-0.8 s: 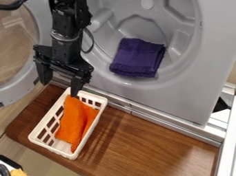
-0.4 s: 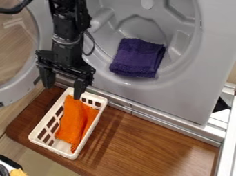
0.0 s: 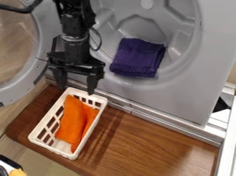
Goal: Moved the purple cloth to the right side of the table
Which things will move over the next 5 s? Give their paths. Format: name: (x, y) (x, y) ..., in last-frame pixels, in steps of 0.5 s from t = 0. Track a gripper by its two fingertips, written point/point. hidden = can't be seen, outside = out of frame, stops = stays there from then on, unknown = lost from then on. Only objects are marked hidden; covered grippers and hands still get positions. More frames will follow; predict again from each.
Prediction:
purple folded cloth: (138, 58) (138, 58) (138, 58) (138, 58) (138, 57) (136, 57) (132, 57) (129, 57) (129, 73) (135, 114) (139, 133)
black robot gripper: (62, 89)/(90, 95) (76, 80)/(104, 84) (90, 71)/(117, 72) (100, 71)/(122, 71) (107, 76)/(120, 76) (108, 78)/(116, 78) (104, 77)/(112, 77) (101, 75)/(108, 76) (99, 90)/(106, 92) (99, 130)/(108, 131) (102, 144)/(114, 147)

